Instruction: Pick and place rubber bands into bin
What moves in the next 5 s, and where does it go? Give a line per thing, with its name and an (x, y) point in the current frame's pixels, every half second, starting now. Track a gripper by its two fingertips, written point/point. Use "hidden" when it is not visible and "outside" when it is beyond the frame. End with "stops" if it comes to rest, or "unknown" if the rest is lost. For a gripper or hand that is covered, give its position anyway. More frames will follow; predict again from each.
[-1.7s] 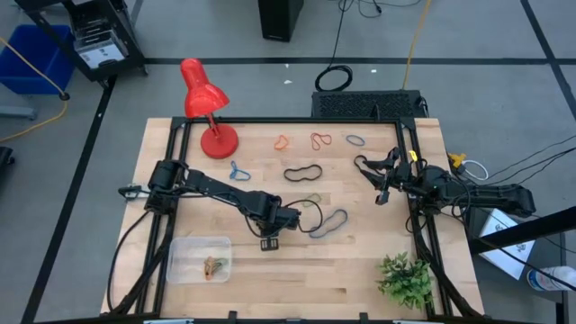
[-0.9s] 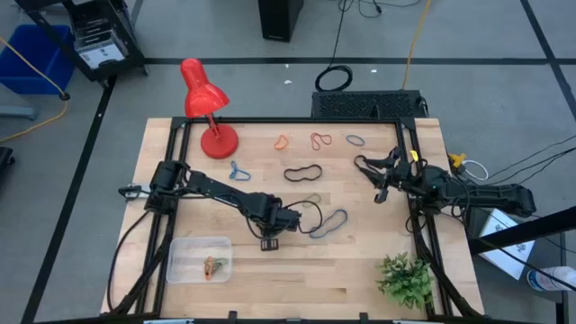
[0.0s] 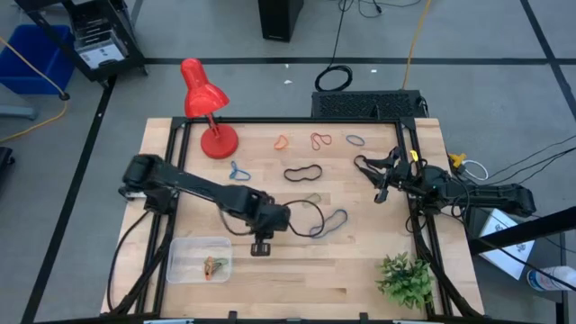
robot's left gripper: (273, 235)/(273, 236) (289, 229)/(289, 229) (257, 244)/(257, 244) (216, 255)/(217, 255) (197, 260)/(197, 260) (198, 262)/(198, 262) (199, 263)/(200, 265) (198, 263)/(200, 265) stops

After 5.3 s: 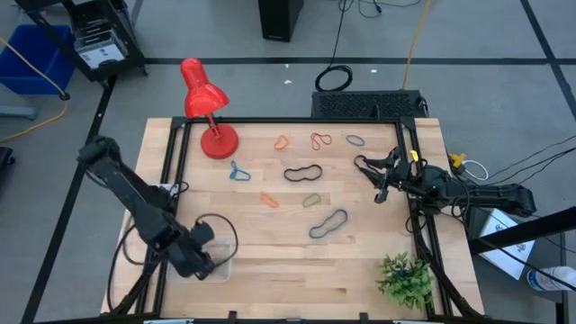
orange rubber band: (269, 200) (269, 200) (269, 200) (269, 200) hidden hidden hidden hidden (266, 199) (256, 212) (235, 237)
robot's left gripper: (204, 256)/(210, 264) (227, 223)/(230, 232) (251, 199)/(256, 208) (262, 186)/(269, 193) (261, 189)/(269, 194) (260, 193)/(268, 198) (260, 196)/(268, 200) (265, 195)/(266, 195) (272, 194)/(272, 194) (265, 196)/(265, 197) (239, 236)/(239, 237)

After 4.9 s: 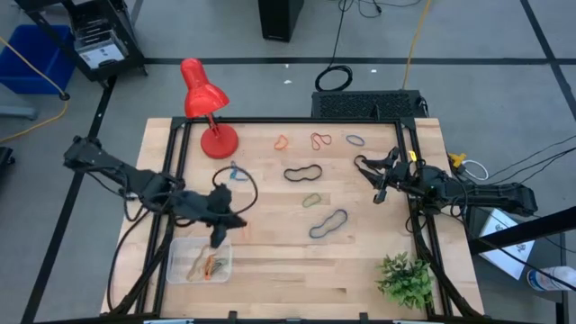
orange rubber band: (243, 229) (210, 262) (207, 269) (202, 268) hidden hidden hidden hidden hidden hidden hidden
robot's left gripper: (247, 225)/(247, 226) (195, 248)/(196, 248) (193, 259)/(193, 259) (194, 258)/(195, 258) (206, 257)/(206, 257) (207, 257)/(210, 258) (204, 260)/(207, 262) (204, 260)/(209, 263) (199, 261)/(210, 269) (199, 260)/(209, 268) (260, 251)/(260, 266)

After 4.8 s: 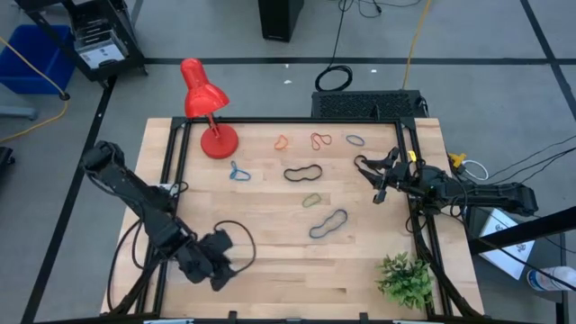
robot's left gripper: (233, 264)/(238, 275) (278, 216)/(280, 232) (260, 173)/(268, 185) (236, 161)/(246, 169) (232, 168)/(242, 174) (233, 170)/(244, 175) (230, 170)/(241, 175) (231, 173)/(239, 176) (237, 173)/(240, 174) (238, 173)/(238, 173) (250, 174)/(251, 174)

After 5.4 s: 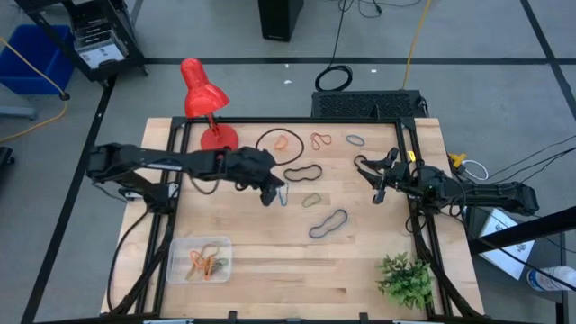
bright blue rubber band: (284, 193) (274, 227) hidden hidden hidden hidden hidden hidden hidden hidden (214, 266)
robot's left gripper: (285, 184)/(285, 184) (284, 220)/(284, 221) (251, 266)/(251, 266) (218, 258)/(218, 258) (205, 261)/(206, 261) (207, 260)/(208, 260) (209, 259)/(209, 259) (209, 254)/(215, 258) (203, 255)/(214, 264) (204, 254)/(213, 263) (223, 220)/(232, 229)

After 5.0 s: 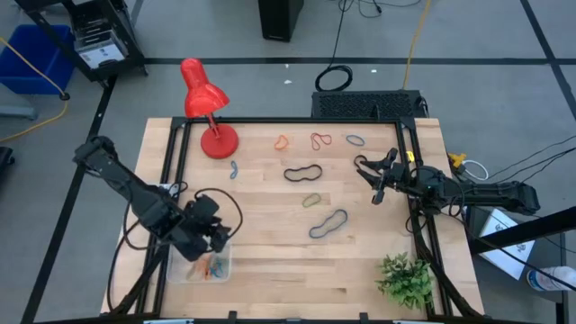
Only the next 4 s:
robot's left gripper: (223, 220)/(232, 229) (231, 188)/(242, 195) (226, 170)/(239, 174) (228, 173)/(239, 177) (229, 170)/(240, 172) (229, 172)/(240, 174) (235, 174)/(238, 175) (236, 173)/(237, 173) (242, 171)/(242, 171)

